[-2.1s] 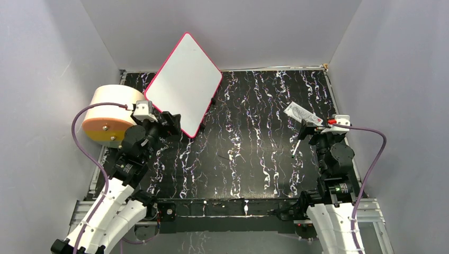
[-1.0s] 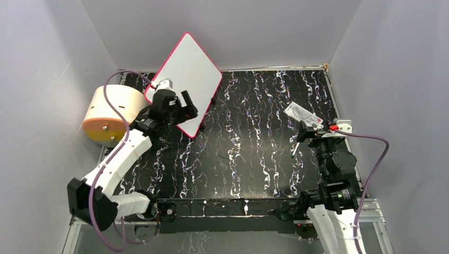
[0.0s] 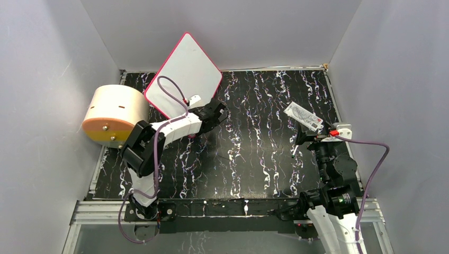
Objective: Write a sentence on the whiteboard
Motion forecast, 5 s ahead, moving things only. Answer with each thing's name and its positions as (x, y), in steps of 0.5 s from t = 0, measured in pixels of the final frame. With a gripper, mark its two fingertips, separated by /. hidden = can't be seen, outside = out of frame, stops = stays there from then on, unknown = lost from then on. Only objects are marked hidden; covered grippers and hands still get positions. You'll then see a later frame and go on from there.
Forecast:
pink-framed whiteboard: (185, 85) (185, 85) (185, 84) (187, 86) (191, 92) (207, 101) (216, 109) (223, 111) (238, 112) (238, 115) (238, 115)
robot's left gripper: (200, 129)/(211, 122) (201, 127)/(207, 122) (197, 129)/(200, 127) (194, 133)/(197, 131) (195, 141)/(198, 140) (208, 151)/(211, 150) (208, 161)/(211, 160) (212, 158)/(216, 159) (219, 158)/(223, 159) (214, 162)/(221, 163) (211, 158)/(229, 159)

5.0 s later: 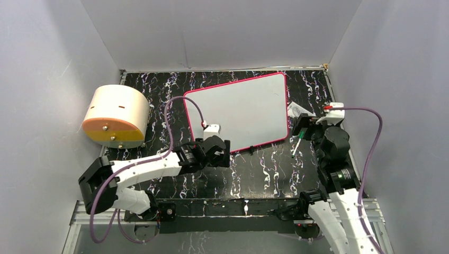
white marker pen: (297, 145) (297, 145) (297, 145) (297, 145) (297, 144) (299, 134) (267, 128) (246, 131) (240, 133) (235, 134) (233, 135)
green marker cap: (302, 133) hidden hidden hidden hidden (302, 121) (264, 112) (238, 118) hidden hidden hidden
robot's left gripper: (211, 157)/(229, 158) (203, 130)/(225, 134) (178, 116)/(200, 118) (165, 113)/(188, 112) (166, 112)/(188, 111) (180, 114)/(199, 116) (196, 114)/(213, 116) (209, 119)/(223, 120) (219, 123)/(228, 121) (226, 121)/(227, 120) (220, 123)/(221, 122)
robot's right gripper: (295, 117)/(318, 118) (288, 131)/(308, 137) (295, 141)/(305, 146) (296, 146)/(301, 149) (299, 148)/(299, 148) (297, 136)/(297, 136) (265, 129)/(266, 129) (247, 134)/(247, 134) (236, 136)/(236, 135) (233, 134)/(234, 134) (229, 136)/(232, 131)

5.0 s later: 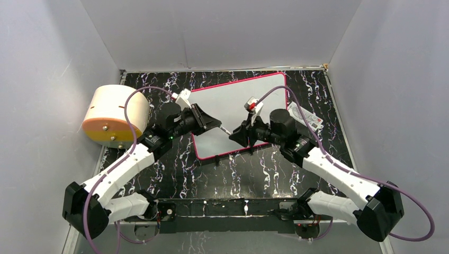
white marker pen: (233, 135) (234, 132) (235, 129) (234, 127) (234, 127) (234, 127) (234, 127) (235, 129) (240, 130) (248, 131) (258, 129)
robot's left gripper: (220, 123)/(221, 122) (219, 121)/(219, 120) (220, 120)/(221, 119) (221, 118)/(221, 117) (221, 118)/(221, 117) (221, 118)/(222, 117) (221, 118)/(222, 117) (222, 119)/(223, 118) (212, 115)/(212, 113) (212, 125)/(213, 124) (228, 152)/(230, 152)
robot's right gripper: (229, 136)/(233, 131) (232, 133)/(237, 129) (233, 128)/(236, 125) (231, 128)/(233, 125) (231, 127)/(232, 125) (231, 126)/(232, 125) (231, 126)/(232, 125) (233, 127)/(234, 126) (239, 135)/(239, 134) (250, 131)/(251, 130) (258, 129)/(259, 129)

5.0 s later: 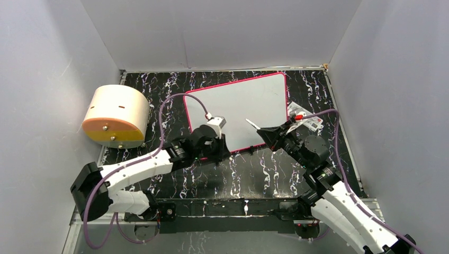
white marker pen: (258, 129) (264, 126) (266, 126) (268, 125) (269, 123) (268, 121) (263, 120) (258, 120) (256, 121) (253, 121) (250, 120)
robot's left gripper: (228, 153)/(230, 153) (227, 168)/(229, 169) (226, 172)/(228, 174) (224, 169)/(230, 172) (224, 143)/(239, 150) (197, 107)/(216, 110) (171, 85)/(188, 84) (185, 86)/(195, 86) (194, 90)/(198, 90) (197, 93)/(199, 94) (199, 98)/(199, 98)
robot's right gripper: (258, 129)/(260, 128) (266, 126)/(268, 126) (267, 126)/(269, 125) (267, 126)/(269, 126) (269, 123)/(271, 123) (268, 122)/(270, 121) (262, 120)/(264, 119) (258, 121)/(260, 119) (255, 122)/(257, 121) (253, 122)/(255, 120) (250, 122)/(252, 121)

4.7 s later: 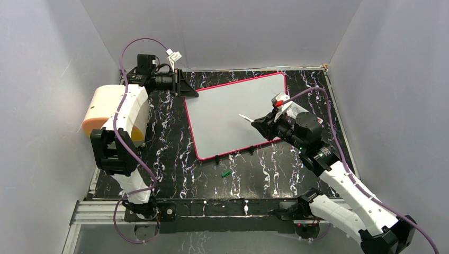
white marker pen: (252, 121) (249, 120) (242, 119) (232, 126) (220, 130) hidden hidden hidden hidden hidden hidden
robot's left gripper: (198, 94)/(199, 94) (198, 102)/(198, 102) (196, 108)/(196, 108) stops
robot's right gripper: (252, 122)/(254, 120) (249, 121)/(251, 120) (242, 120)/(243, 118) (230, 126)/(232, 124) (218, 127)/(220, 126) (209, 127)/(210, 126) (207, 127)/(209, 125) (203, 126)/(205, 125) (203, 124)/(204, 123) stops

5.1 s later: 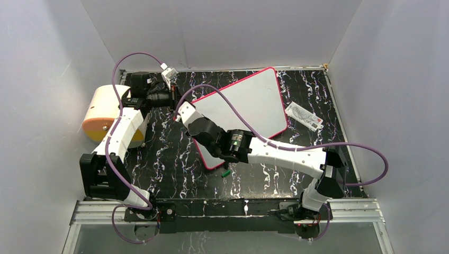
robot's right gripper: (200, 125)/(201, 124) (201, 130)/(203, 128) (205, 130)/(207, 128) (207, 133)/(208, 131) (204, 136)/(205, 134) (201, 134)/(202, 133) (201, 136)/(203, 134) (205, 135)/(206, 133) (206, 134)/(207, 132) (206, 130)/(207, 128) (207, 127)/(208, 126)

